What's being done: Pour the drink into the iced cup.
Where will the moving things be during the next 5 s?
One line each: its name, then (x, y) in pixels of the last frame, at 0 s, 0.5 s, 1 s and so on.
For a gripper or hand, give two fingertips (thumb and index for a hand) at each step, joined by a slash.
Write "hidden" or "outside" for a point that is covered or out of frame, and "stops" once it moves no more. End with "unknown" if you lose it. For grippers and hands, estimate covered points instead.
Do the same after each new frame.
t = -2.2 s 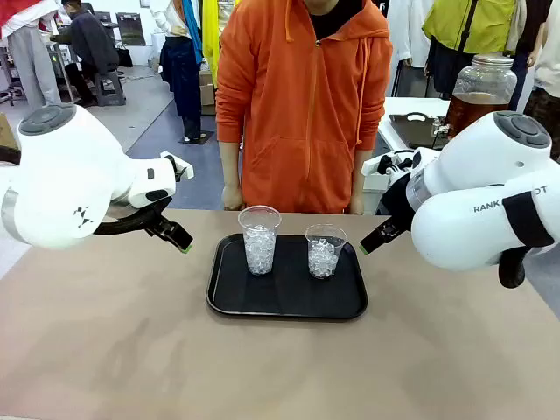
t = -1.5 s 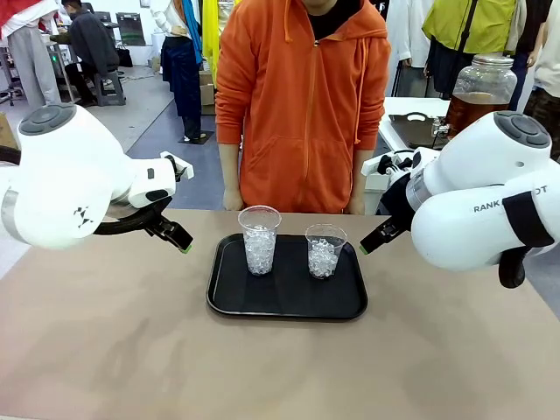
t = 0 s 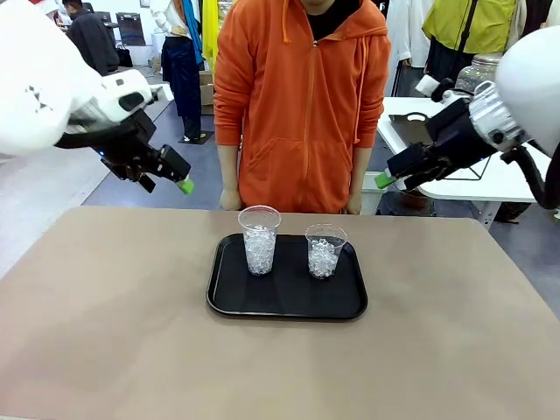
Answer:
hand on the right: (346, 211)/(352, 215) (346, 211)/(352, 215) (345, 211)/(352, 216) (345, 212)/(352, 216) (344, 212)/(351, 216) (344, 212)/(350, 217) (346, 212)/(352, 217) (357, 207)/(364, 211) (380, 183)/(387, 189) (356, 168)/(357, 185) (337, 192)/(333, 219)
robot's left gripper: (189, 188)/(155, 186) (185, 167)/(156, 180) (183, 172)/(155, 186) (181, 169)/(154, 186) (166, 155)/(151, 187) (167, 165)/(159, 196) (171, 165)/(167, 196) stops
robot's right gripper: (405, 187)/(376, 182) (409, 185)/(394, 164) (410, 192)/(399, 168) (412, 194)/(401, 169) (412, 200)/(410, 162) (410, 210)/(412, 171) (406, 212)/(410, 173) stops

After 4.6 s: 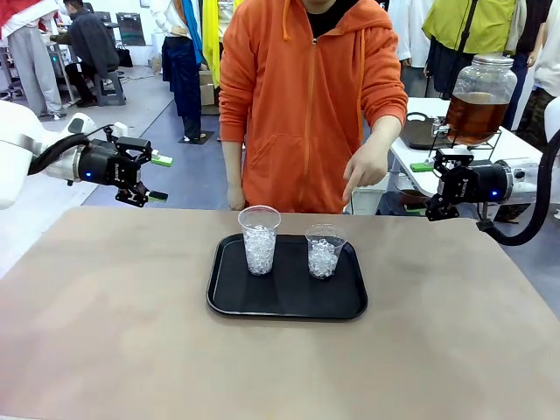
hand on the left: (243, 208)/(238, 213) (242, 207)/(237, 212) (238, 208)/(233, 212) (231, 209)/(225, 214) (221, 210)/(216, 216) (219, 210)/(214, 217) stops
hand on the right: (346, 177)/(344, 201) (334, 196)/(330, 223) (333, 195)/(328, 222) (331, 194)/(326, 221) (328, 194)/(325, 221) (330, 194)/(327, 221) (331, 194)/(329, 222) (330, 195)/(328, 222) (330, 195)/(329, 221) (335, 194)/(337, 215) (341, 193)/(345, 209)
robot's right gripper: (406, 208)/(410, 169) (406, 208)/(410, 169) (406, 208)/(411, 169) (403, 208)/(407, 189) (402, 213)/(407, 199) (402, 211)/(406, 202) (391, 215)/(398, 228) (374, 224)/(381, 240) (375, 224)/(383, 240) (365, 228)/(373, 249) (351, 237)/(358, 258)

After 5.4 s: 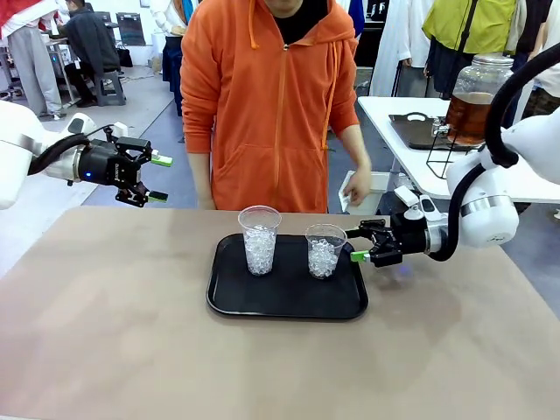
short clear plastic cup with ice: (325, 251) (325, 251) (325, 251) (325, 251) (325, 251) (325, 250) (327, 239) (329, 203) (329, 186) stops
hand on the left: (215, 212)/(210, 219) (218, 212)/(213, 219) (220, 212)/(214, 219) (219, 212)/(213, 219) (218, 212)/(212, 219) (218, 212)/(212, 219) (220, 212)/(214, 219) (226, 211)/(220, 217) (231, 210)/(226, 216) stops
hand on the right: (345, 192)/(352, 205) (326, 203)/(328, 212) (331, 208)/(333, 215) (330, 208)/(333, 215) (330, 208)/(333, 215) (330, 208)/(333, 215) (331, 208)/(334, 215) (336, 206)/(340, 214) (340, 202)/(345, 211) (343, 193)/(347, 203) (333, 169)/(342, 180)
robot's right gripper: (343, 237)/(350, 258) (333, 240)/(340, 261) (326, 242)/(334, 263) (320, 244)/(329, 265) (316, 246)/(325, 266) (313, 248)/(322, 266) (315, 231)/(325, 249) (318, 190)/(327, 208) (317, 176)/(326, 194) stops

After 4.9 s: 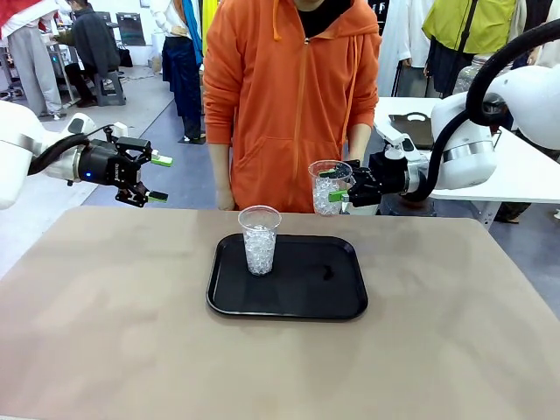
short clear plastic cup with ice: (329, 187) (329, 187) (329, 187) (329, 187) (329, 187) (328, 186) (325, 182) (328, 185) (331, 184) (337, 177) (345, 167)
hand on the right: (345, 186)/(349, 198) (309, 146)/(335, 153) (304, 169)/(353, 177) (307, 172)/(353, 177) (309, 174)/(352, 178) (307, 173)/(350, 177) (305, 169)/(346, 173) (309, 172)/(350, 173) (311, 171)/(353, 172) (319, 162)/(357, 168) (329, 152)/(364, 161)
robot's right gripper: (318, 178)/(326, 196) (318, 178)/(326, 196) (318, 178)/(326, 196) (318, 178)/(326, 196) (318, 178)/(326, 196) (318, 178)/(327, 196) (332, 177)/(342, 197) (358, 193)/(368, 214) (380, 217)/(390, 240) (384, 219)/(394, 243) (384, 219)/(394, 243)

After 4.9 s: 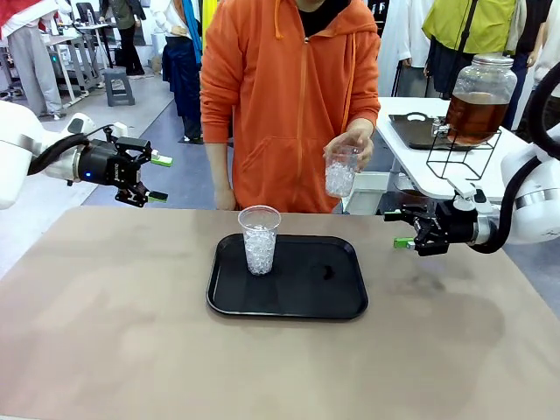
short clear plastic cup with ice: (341, 171) (361, 151) (395, 144) (405, 146) (415, 148) (425, 150) stops
hand on the left: (235, 208)/(230, 213) (264, 211)/(259, 219) (338, 196)/(333, 207) (373, 171)/(372, 176) (409, 145)/(411, 146) (444, 120)/(450, 115) (448, 121)/(452, 115) (449, 121)/(453, 115) (449, 121)/(453, 115) (447, 122)/(451, 116) (443, 122)/(448, 117)
hand on the right: (325, 155)/(361, 165) (347, 138)/(378, 147) (387, 135)/(408, 136) (398, 137)/(416, 135) (408, 140)/(425, 134) (419, 143)/(433, 133) stops

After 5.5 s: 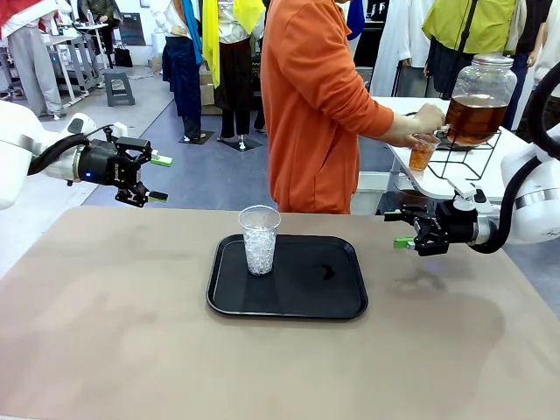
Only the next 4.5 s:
short clear plastic cup with ice: (423, 152) (409, 135) (396, 118) (409, 108) (422, 114) stops
hand on the left: (440, 122)/(445, 117) (415, 144)/(418, 145) (390, 165)/(390, 173) (366, 183)/(364, 192) (354, 197)/(351, 205) (345, 205)/(340, 212) (335, 211)/(329, 218) (318, 212)/(311, 219) (286, 211)/(279, 218) (254, 209)/(248, 216)
hand on the right: (414, 144)/(431, 135) (404, 127)/(418, 117) (395, 111)/(404, 99) (407, 99)/(414, 89) (421, 106)/(424, 96) (417, 108)/(418, 97) (408, 108)/(406, 94) outside outside (335, 209)/(339, 213)

